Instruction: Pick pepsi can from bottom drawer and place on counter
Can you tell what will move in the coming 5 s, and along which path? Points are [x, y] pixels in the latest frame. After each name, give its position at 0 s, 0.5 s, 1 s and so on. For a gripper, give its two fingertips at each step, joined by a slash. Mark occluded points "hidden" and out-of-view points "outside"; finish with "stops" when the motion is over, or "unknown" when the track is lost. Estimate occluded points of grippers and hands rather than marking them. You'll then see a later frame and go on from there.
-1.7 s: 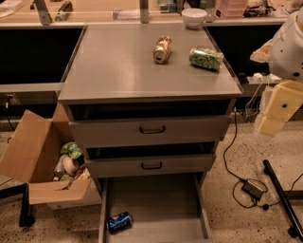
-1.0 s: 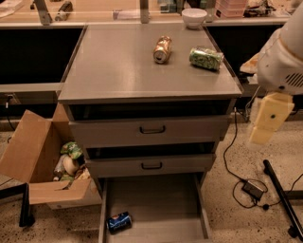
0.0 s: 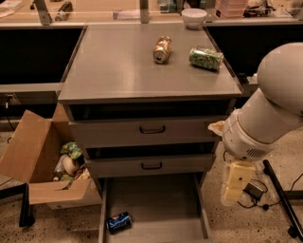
robot gripper: [208, 127]/[228, 202] [199, 135]/[217, 208] [182, 150]/[199, 217] [162, 168]/[180, 227] [148, 185]/[164, 236] [147, 185]/[162, 236] [141, 187]/[154, 235] [134, 189]/[147, 235] [129, 191]/[141, 235] [128, 192]/[140, 235] [126, 192]/[137, 234]

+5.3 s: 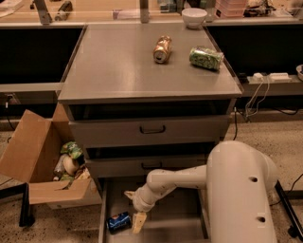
robot gripper: [125, 193]/[135, 233] [122, 194]/[133, 233] [122, 195]/[133, 232] [120, 196]/[131, 232] [118, 196]/[130, 233] [118, 199]/[129, 234] [118, 199]/[128, 234] [118, 205]/[125, 231] [119, 210]/[123, 227] [120, 209]/[125, 227] [121, 208]/[127, 227]

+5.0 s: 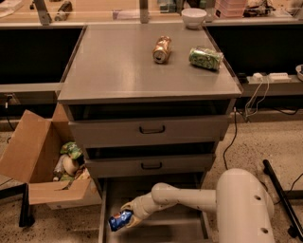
blue pepsi can: [121, 220] [123, 218] [122, 218] [121, 214] [122, 211] [124, 207] [124, 204] [126, 195] [126, 189] [119, 177] [113, 165]
robot gripper: [121, 208]/[127, 227] [123, 207]/[128, 226] [122, 207]/[128, 226] [121, 202]/[127, 222] [122, 199]/[128, 220] [124, 195]/[129, 217] [124, 192]/[130, 213] [126, 183]/[131, 205] [126, 176]/[131, 198] [118, 163]/[125, 186] [111, 149]/[119, 174]

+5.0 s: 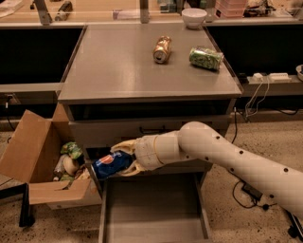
blue pepsi can: [113, 165] [112, 162] [112, 146] [112, 132] [113, 125] [116, 101] [117, 86] [117, 84] [119, 76] [120, 69] [120, 62]
robot gripper: [111, 149]/[119, 174] [111, 146]/[119, 171] [111, 130]/[121, 156] [112, 115]/[122, 142] [113, 108]/[122, 135] [118, 83]/[123, 113] [119, 70]/[123, 99] [120, 68]/[123, 96] [121, 62]/[123, 88] [123, 56]/[123, 80] [125, 50]/[122, 73]

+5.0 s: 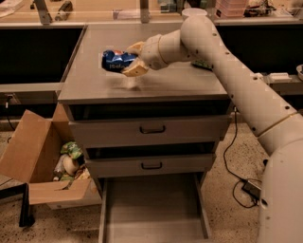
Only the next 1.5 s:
robot gripper: [125, 50]/[122, 73] [124, 47]/[120, 68] [125, 47]/[119, 68] [128, 39]/[121, 77]

